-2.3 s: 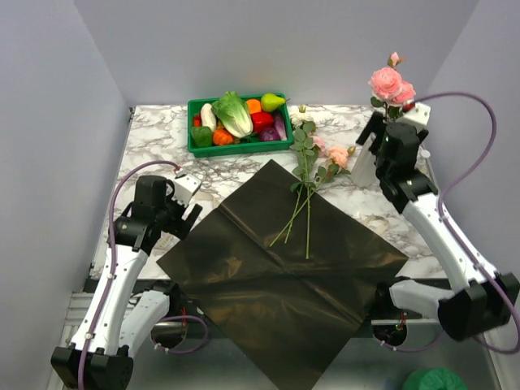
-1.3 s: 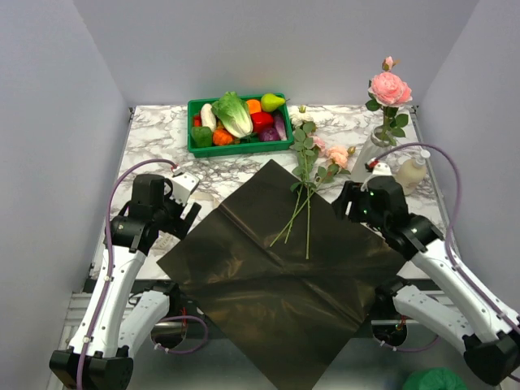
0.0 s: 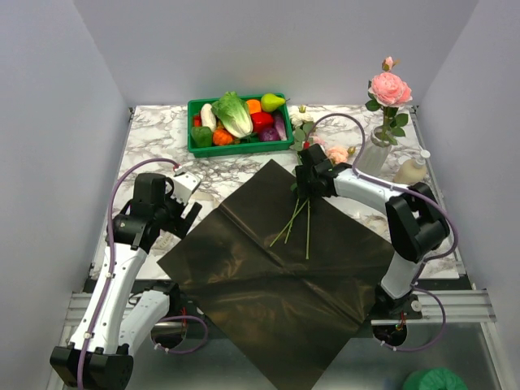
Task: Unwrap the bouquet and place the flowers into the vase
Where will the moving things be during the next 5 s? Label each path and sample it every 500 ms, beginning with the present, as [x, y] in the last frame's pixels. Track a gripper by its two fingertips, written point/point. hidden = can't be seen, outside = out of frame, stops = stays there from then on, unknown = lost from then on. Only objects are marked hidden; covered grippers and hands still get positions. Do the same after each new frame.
white rose stem: [305, 165] [305, 165] [305, 165] [297, 157] [287, 146] [280, 156] [279, 184] [279, 184] [277, 169] [302, 111] [384, 48]
peach rose stem: [319, 184] [319, 184] [317, 184] [309, 181] [299, 179] [282, 188] [263, 206] stops
robot's right gripper: [302, 194]/[317, 192] [305, 189]/[308, 189] [303, 189]/[308, 189] [305, 187]/[305, 187] [297, 151]/[297, 151] [292, 198]/[303, 193] [290, 202]/[300, 197] [297, 214]/[303, 212] [296, 208]/[296, 208] [303, 163]/[303, 163] [409, 77]/[409, 77]

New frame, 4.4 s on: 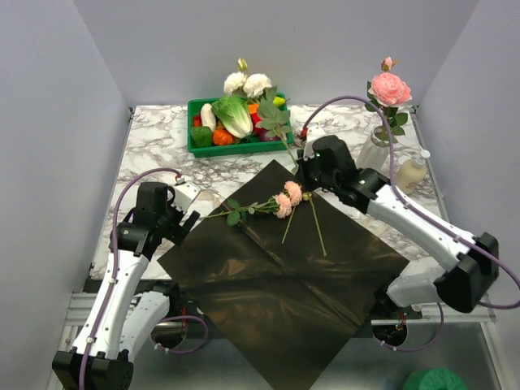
white rose stem: [275, 134] [374, 47] [411, 49] [447, 52] [456, 51] [442, 58] [427, 78] [448, 94] [451, 101] stops
robot's left gripper: [156, 212]/[181, 228] [156, 211]/[181, 228] [156, 211]/[181, 228] [157, 208]/[181, 226] [157, 208]/[181, 225] [157, 207]/[181, 225] [157, 207]/[181, 225] [160, 208]/[184, 225] [185, 201]/[205, 220] [198, 201]/[215, 221] [207, 203]/[222, 222]
robot's right gripper: [297, 176]/[297, 176] [365, 96]/[365, 96] [458, 66]/[458, 66] [453, 71]/[453, 71] [430, 76]/[430, 76] [418, 93]/[418, 93] [403, 102]/[428, 111] [370, 133]/[398, 138] [318, 181]/[343, 178] [284, 202]/[306, 200] [292, 185]/[315, 186]

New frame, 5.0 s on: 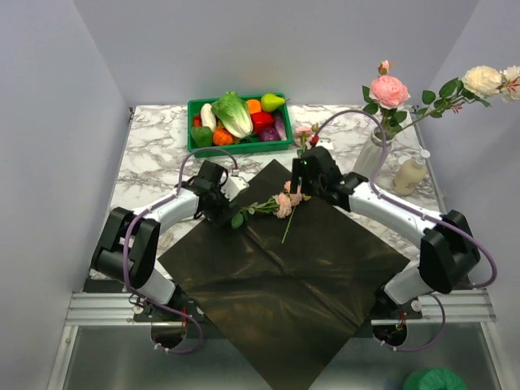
pink double-bloom rose stem: [304, 169] [304, 169] [304, 169] [305, 173] [308, 111] [358, 67] [421, 57] [447, 59] [453, 55] [452, 54] [440, 61]
peach rose stem: [263, 206] [262, 203] [262, 203] [265, 203] [268, 204] [269, 223] stops
robot's left gripper: [207, 203]/[222, 222] [215, 205]/[217, 207] [211, 197]/[214, 201] [199, 203]/[205, 209] [193, 208]/[199, 215] [190, 208]/[199, 216] [189, 209]/[198, 218] [189, 209]/[198, 218] [188, 208]/[197, 217] stops
robot's right gripper: [292, 185]/[315, 185] [289, 174]/[309, 174] [297, 179]/[313, 178] [304, 177]/[304, 177] [307, 123]/[307, 123] [335, 89]/[335, 89] [433, 68]/[433, 68] [439, 74]/[439, 74] [440, 64]/[440, 64] [447, 55]/[447, 55] [429, 69]/[429, 69]

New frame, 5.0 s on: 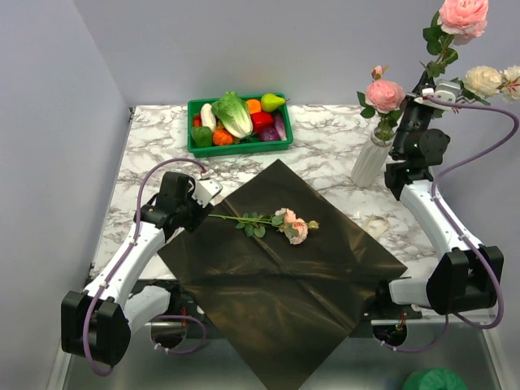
pink double-bloom rose stem: [439, 62] [419, 91] [405, 110] stops
peach rose stem: [268, 223] [268, 223] [268, 223] [268, 223] [268, 223] [268, 223] [268, 223] [260, 223] [253, 217] [261, 188] [319, 136]
robot's left gripper: [184, 207]/[197, 220] [180, 202]/[199, 220] [178, 202]/[199, 220] [188, 201]/[205, 222] [181, 195]/[201, 216] [177, 197]/[198, 218] [175, 199]/[195, 221] [174, 199]/[194, 221] [173, 199]/[193, 221] [167, 196]/[190, 217] [162, 195]/[186, 214]
robot's right gripper: [428, 71]/[428, 71] [403, 92]/[436, 99] [356, 126]/[390, 125] [296, 186]/[322, 185] [233, 212]/[257, 225] [239, 213]/[256, 234] [242, 211]/[255, 230] [253, 212]/[262, 226] [258, 218]/[258, 218] [261, 188]/[261, 188] [291, 145]/[291, 145]

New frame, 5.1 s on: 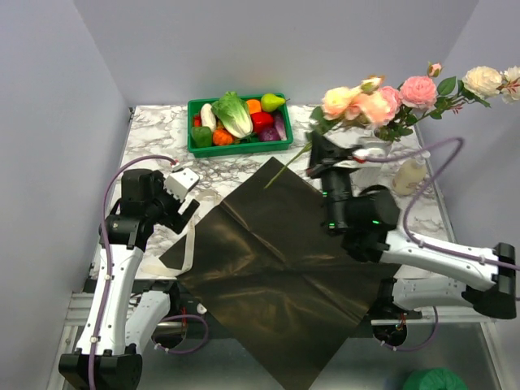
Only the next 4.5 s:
pink rose stem with bud: [379, 115] [379, 114] [380, 113] [381, 111] [377, 105] [373, 101] [372, 99] stops
peach rose stem: [333, 124] [364, 102] [396, 80] [414, 71] [414, 74] [407, 80] [399, 89] [390, 98] [388, 101] [388, 102]
robot's right gripper: [315, 130]/[315, 130] [493, 60]/[493, 60] [402, 64]/[402, 64] [405, 75]/[405, 75] [413, 68]/[413, 68] [394, 84]/[394, 84] [372, 104]/[393, 105] [383, 94]/[406, 97] [365, 120]/[377, 119] [330, 178]/[353, 178]

